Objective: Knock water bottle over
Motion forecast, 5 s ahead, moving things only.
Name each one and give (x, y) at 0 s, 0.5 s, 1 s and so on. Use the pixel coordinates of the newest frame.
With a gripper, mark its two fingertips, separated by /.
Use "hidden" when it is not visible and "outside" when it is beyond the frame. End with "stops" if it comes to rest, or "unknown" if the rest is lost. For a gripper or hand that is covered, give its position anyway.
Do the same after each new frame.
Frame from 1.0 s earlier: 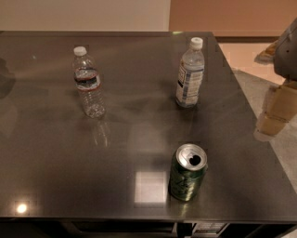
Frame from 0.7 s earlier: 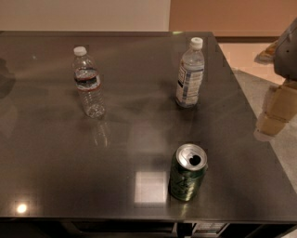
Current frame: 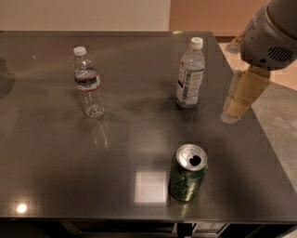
clear water bottle with red-trimmed label: (89, 85) (89, 85) (89, 85) (89, 85) (89, 85) (89, 85) (89, 85) (88, 84) (88, 84) (97, 83) (107, 82)
robot gripper: (228, 119)/(229, 48) (200, 102)/(203, 36) (173, 84)/(179, 24) (150, 78)/(160, 22) (132, 79)/(148, 26) (112, 88)/(129, 38) (87, 99)/(103, 50) (77, 99)/(92, 54) (73, 92)/(86, 60) (82, 89)/(94, 64) (92, 86)/(101, 68)

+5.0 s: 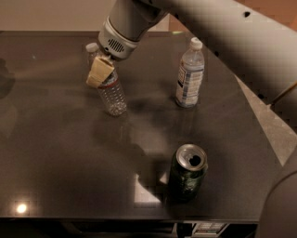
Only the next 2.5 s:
clear water bottle with red-trimmed label: (107, 82) (119, 86) (132, 89) (141, 94) (142, 98) (143, 101)
robot gripper: (92, 86)/(101, 68) (106, 92)/(112, 73) (120, 98)/(123, 78) (130, 104)/(131, 83) (131, 110)/(131, 89) (131, 115)/(131, 93)

